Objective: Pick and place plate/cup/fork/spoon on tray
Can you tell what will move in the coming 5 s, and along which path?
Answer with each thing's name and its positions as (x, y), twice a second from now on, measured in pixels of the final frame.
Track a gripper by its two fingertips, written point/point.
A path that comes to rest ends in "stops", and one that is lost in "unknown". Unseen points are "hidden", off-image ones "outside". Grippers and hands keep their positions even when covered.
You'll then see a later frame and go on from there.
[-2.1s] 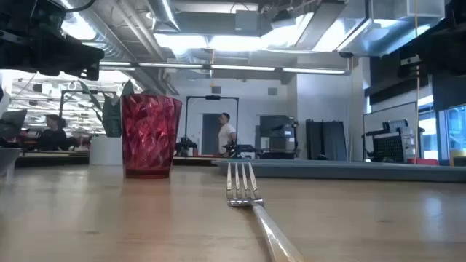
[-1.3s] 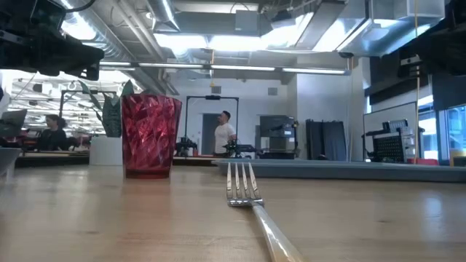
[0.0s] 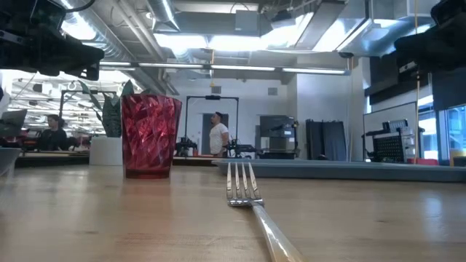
blue-grey tray: (344, 171) (344, 171) (344, 171) (344, 171) (344, 171) (344, 171) (344, 171) (344, 171) (341, 171) (325, 172) (317, 173)
red textured cup: (149, 135) (149, 135) (149, 135) (149, 135) (149, 135) (149, 135) (149, 135) (149, 135) (149, 135) (149, 135) (137, 134)
robot's left gripper: (102, 55)/(102, 55) (119, 54)/(119, 54) (120, 38)/(120, 38) (111, 43)/(111, 43) (117, 26)/(117, 26) (118, 27)/(118, 27) (121, 31)/(121, 31) stops
robot's right gripper: (393, 45)/(393, 46) (372, 45)/(372, 45) (370, 50)/(370, 50) (374, 82)/(374, 82) (368, 94)/(370, 95) (353, 91)/(355, 93) (323, 116)/(324, 116) (310, 152)/(310, 152) (309, 171)/(309, 171) (296, 171)/(296, 171) (295, 173)/(295, 173)

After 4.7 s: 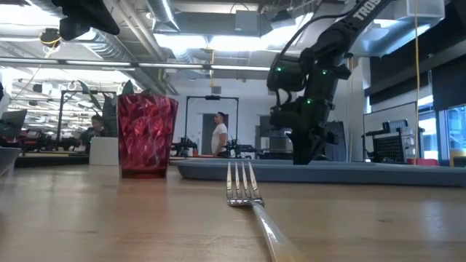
blue-grey tray: (323, 172) (313, 173) (300, 175) (293, 175) (287, 175) stops
red textured cup: (146, 135) (131, 134) (112, 133) (105, 133) stops
robot's left gripper: (120, 33)/(120, 33) (120, 33)/(120, 33) (120, 33)/(120, 33) (119, 32)/(119, 32) (119, 32)/(119, 32) (115, 36)/(115, 36) (97, 56)/(98, 51) (101, 78)/(100, 76) (113, 93)/(110, 92) (115, 110)/(113, 110) (119, 113)/(117, 113)
robot's right gripper: (295, 172)/(295, 172) (291, 172)/(291, 172) (274, 180)/(274, 180) (250, 173)/(250, 173) (237, 153)/(237, 153) (237, 104)/(237, 104) (228, 40)/(228, 40) (245, 2)/(245, 2) (248, 3)/(248, 3) stops

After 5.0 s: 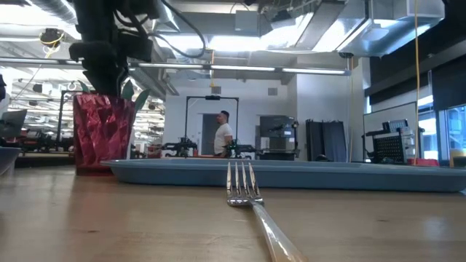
red textured cup: (103, 133) (105, 134) (105, 134) (102, 133) (138, 73) (171, 108) (190, 131) (189, 137) (191, 140) stops
robot's left gripper: (119, 113)/(117, 113) (120, 113)/(118, 113) (117, 115)/(115, 115) (112, 126)/(112, 125) (150, 70)/(150, 70) (188, 101)/(188, 101) (199, 122)/(199, 122) (195, 129)/(195, 129) (198, 131)/(197, 131) stops
robot's right gripper: (248, 4)/(248, 4) (248, 4)/(248, 4) (248, 4)/(248, 4) (249, 5)/(249, 5) (253, 0)/(253, 0) outside stops

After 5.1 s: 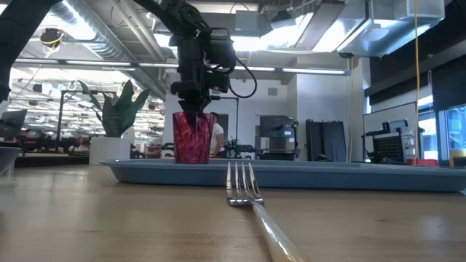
robot's left gripper: (199, 131)/(198, 131) (198, 130)/(197, 131) (197, 124)/(196, 125) (201, 96)/(200, 95) (193, 50)/(192, 47) outside outside (13, 33)/outside outside outside (5, 148)/outside

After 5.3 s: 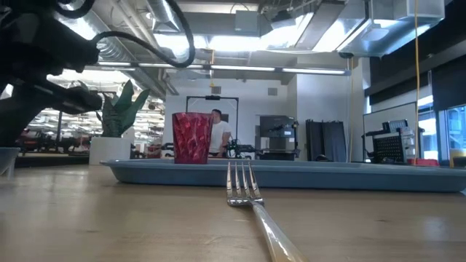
dark blue plate: (7, 159) (52, 107) (98, 56) (160, 30) (265, 100) (272, 143) (273, 150) (274, 157) stops
robot's left gripper: outside outside (71, 86)/(70, 85) (188, 44)/(188, 44) (223, 112)/(223, 112) (225, 124)/(225, 124) (226, 136)/(226, 136) (228, 135)/(230, 135) (240, 114)/(241, 113) (217, 71)/(217, 71) (203, 26)/(203, 26)

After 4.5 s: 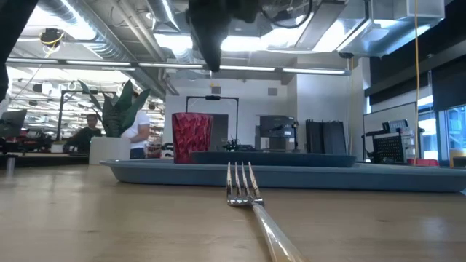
robot's left gripper: (217, 71)/(217, 71) (203, 26)/(203, 26) (163, 12)/(163, 12) (153, 4)/(153, 4) (160, 10)/(160, 10) (166, 14)/(166, 14) (172, 4)/(172, 4) outside stops
robot's right gripper: outside outside (376, 13)/(376, 13) outside outside outside outside outside outside outside outside

